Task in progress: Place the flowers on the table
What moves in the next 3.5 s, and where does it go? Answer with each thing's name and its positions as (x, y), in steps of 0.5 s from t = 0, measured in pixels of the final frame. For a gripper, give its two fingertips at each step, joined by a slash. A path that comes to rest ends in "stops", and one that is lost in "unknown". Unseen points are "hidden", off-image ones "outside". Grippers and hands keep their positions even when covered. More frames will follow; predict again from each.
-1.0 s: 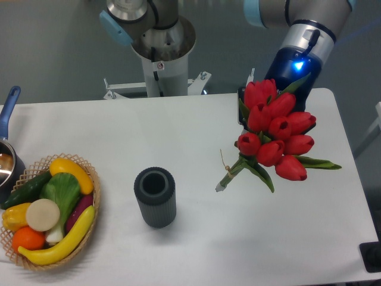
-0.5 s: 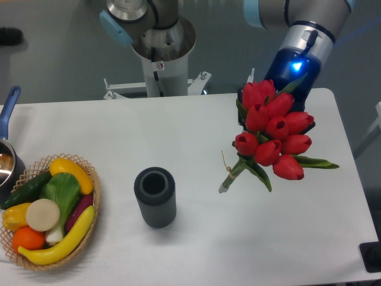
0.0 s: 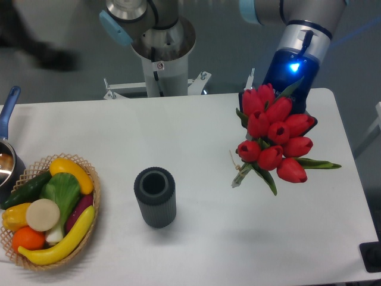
red tulip bouquet: (276, 136) (267, 150) (250, 171) (249, 188) (249, 194) (248, 201) stops
gripper: (266, 163)/(248, 156) (270, 165)/(253, 161) (259, 170)/(245, 166) (264, 183)/(253, 177) (264, 192)/(254, 186) (262, 196)/(250, 189) (263, 199)/(236, 181) (258, 195)/(228, 177)

